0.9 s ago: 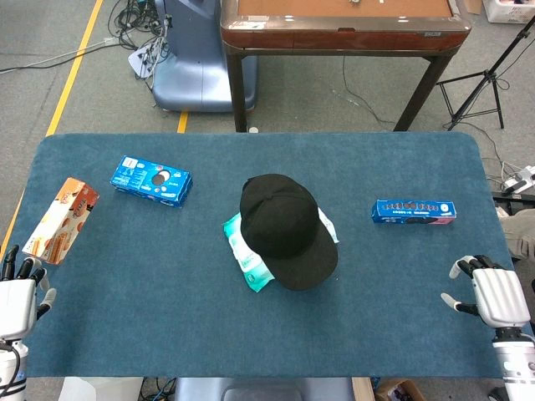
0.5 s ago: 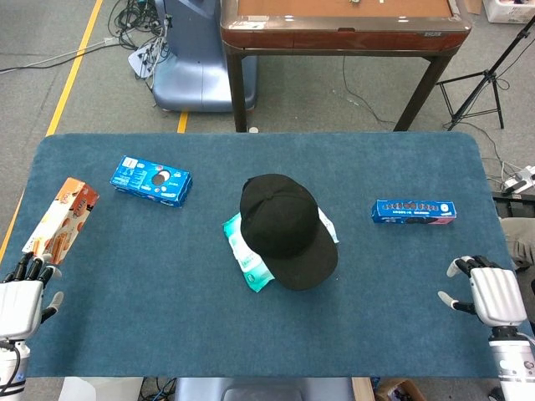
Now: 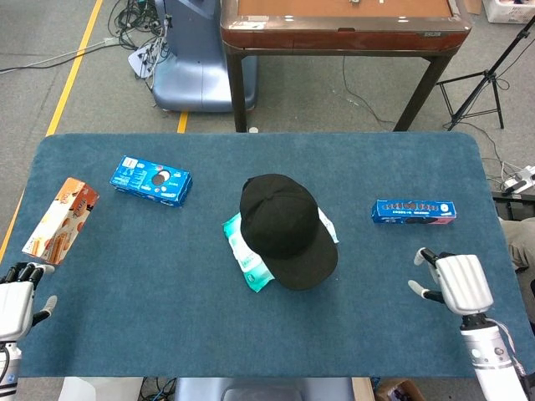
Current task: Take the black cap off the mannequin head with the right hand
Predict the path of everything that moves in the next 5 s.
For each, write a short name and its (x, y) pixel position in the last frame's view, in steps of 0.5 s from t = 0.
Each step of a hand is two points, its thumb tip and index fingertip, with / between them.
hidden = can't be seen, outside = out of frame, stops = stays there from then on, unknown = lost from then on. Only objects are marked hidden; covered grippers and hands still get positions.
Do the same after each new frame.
black cap: (287, 231) (287, 231) (287, 231) (287, 231) (286, 231) (284, 225) (282, 223) (279, 219) (278, 214) (279, 207) (281, 195)
left robot hand: (55, 297)/(53, 269) (50, 297)/(48, 269) (47, 297)/(44, 269) (44, 297)/(41, 270) (43, 298)/(38, 270) stops
right robot hand: (410, 282)/(416, 263) (361, 277)/(363, 254) (334, 278)/(333, 256) (324, 281)/(319, 255) (317, 280)/(311, 253) (316, 273)/(310, 244) (320, 265)/(315, 246) (316, 257)/(313, 245) (309, 251)/(308, 241) (307, 241)/(307, 231) (311, 228)/(312, 218)

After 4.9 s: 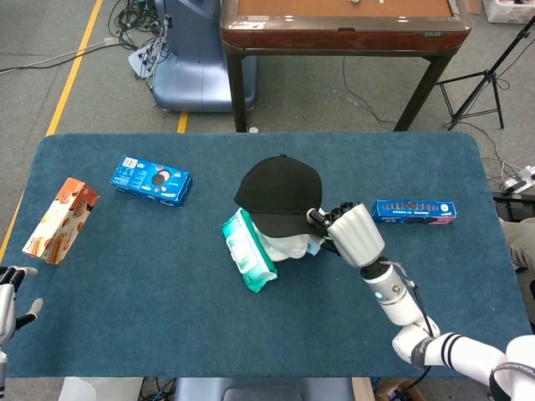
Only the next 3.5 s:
black cap: (280, 196) (284, 191) (321, 170) (354, 164) (373, 198) (378, 228) (379, 244) (379, 244)
right robot hand: (309, 231)/(310, 221) (317, 218)/(318, 210) (332, 192)/(334, 184) (360, 189)/(360, 182) (379, 225)/(377, 216) (392, 275)/(382, 248) (405, 298)/(394, 259) (414, 287)/(410, 248)

